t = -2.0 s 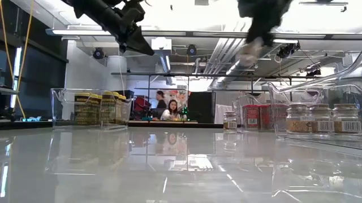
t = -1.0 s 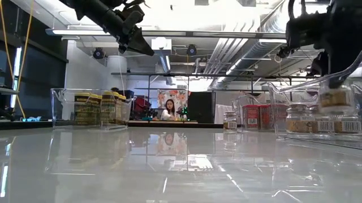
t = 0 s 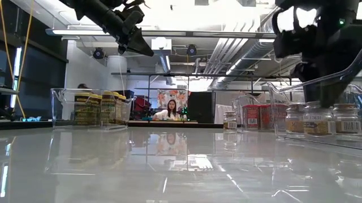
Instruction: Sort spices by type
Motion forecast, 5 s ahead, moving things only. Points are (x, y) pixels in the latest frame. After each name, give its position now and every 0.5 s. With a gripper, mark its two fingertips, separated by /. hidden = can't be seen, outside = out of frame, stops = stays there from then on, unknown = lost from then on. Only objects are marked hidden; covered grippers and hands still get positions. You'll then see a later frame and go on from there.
glass spice jar with tan label: (318, 120) (318, 120) (318, 120) (318, 120) (318, 120) (314, 119) (310, 119) stops
robot's left gripper: (153, 55)/(153, 55) (150, 59)/(150, 59) (150, 60)/(150, 60) (150, 60)/(150, 60) (151, 65)/(151, 65) (152, 73)/(152, 73) (152, 73)/(152, 73) (152, 73)/(152, 73) (153, 71)/(153, 71) (144, 48)/(144, 48) (139, 49)/(139, 49)
robot's right gripper: (324, 108)/(310, 110) (318, 87)/(310, 89) (318, 99)/(318, 99) (305, 100)/(305, 100) (312, 95)/(312, 95) (341, 120)/(341, 120) (318, 123)/(318, 123) (263, 50)/(263, 50) (219, 83)/(219, 83) (225, 104)/(219, 103) (232, 117)/(226, 116)

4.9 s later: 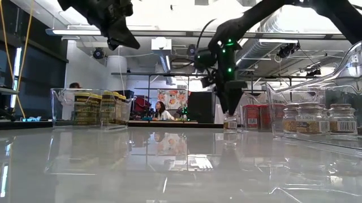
glass spice jar with tan label: (230, 121) (222, 113) (218, 94) (253, 56) (316, 57) (340, 110) (338, 118) stops
robot's left gripper: (140, 48)/(140, 48) (138, 49)/(138, 49) (148, 40)/(148, 40) (153, 34)/(153, 34) (166, 41)/(166, 41) (167, 42)/(167, 42) (167, 42)/(167, 42) (166, 42)/(166, 42) (84, 38)/(84, 38) outside outside
robot's right gripper: (231, 114)/(225, 113) (233, 119)/(228, 118) (220, 94)/(219, 94) (235, 49)/(233, 54) (343, 42)/(335, 50) (347, 104)/(335, 103) (350, 107)/(332, 104) (324, 71)/(309, 71) (219, 55)/(224, 57) (196, 46)/(196, 47) (199, 45)/(199, 45)

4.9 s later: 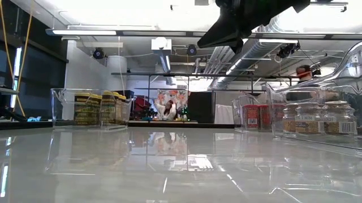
glass spice jar with tan label: (308, 119) (308, 119) (308, 119) (308, 119) (308, 119) (308, 119) (308, 119) (308, 119) (309, 119) (311, 119) (318, 120)
glass spice jar with tan label: hidden hidden hidden (116, 118) (204, 120) (207, 118) (204, 111) (200, 105) hidden hidden (361, 113)
robot's left gripper: outside outside outside (140, 96)/(140, 96) (138, 42)/(138, 42) (122, 1)/(122, 1) outside (118, 5)/(118, 5) (125, 15)/(125, 15) (128, 23)/(128, 23) (128, 23)/(128, 23)
robot's right gripper: (199, 45)/(199, 45) (199, 45)/(199, 45) (197, 42)/(197, 42) (190, 24)/(190, 24) (198, 18)/(199, 22) (207, 74)/(200, 81) (210, 114)/(204, 117) (206, 116)/(205, 116) (255, 44)/(253, 52) outside outside

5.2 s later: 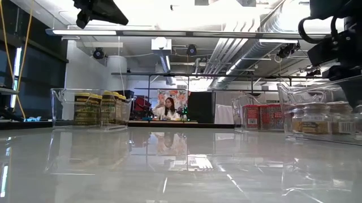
robot's left gripper: (128, 23)/(128, 23) (128, 24)/(128, 24) (125, 26)/(125, 26) (125, 26)/(125, 26) (125, 26)/(125, 26) (125, 27)/(125, 27) (123, 30)/(123, 30) outside (105, 16)/(105, 16) (103, 34)/(103, 34) (103, 34)/(103, 34)
robot's right gripper: outside/(359, 112) outside/(354, 92) outside outside outside outside outside (302, 4)/(302, 4) outside (289, 9)/(289, 9) (273, 20)/(273, 20)

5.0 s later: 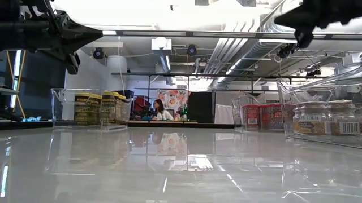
robot's left gripper: (103, 34)/(103, 34) (103, 34)/(103, 34) (102, 38)/(102, 38) (93, 55)/(93, 55) (93, 47)/(93, 47) (91, 44)/(91, 44) (80, 40)/(80, 40) stops
robot's right gripper: (273, 20)/(273, 20) (283, 36)/(283, 36) (283, 57)/(283, 57) (285, 45)/(285, 45) (285, 46)/(285, 46) (285, 49)/(285, 49) stops

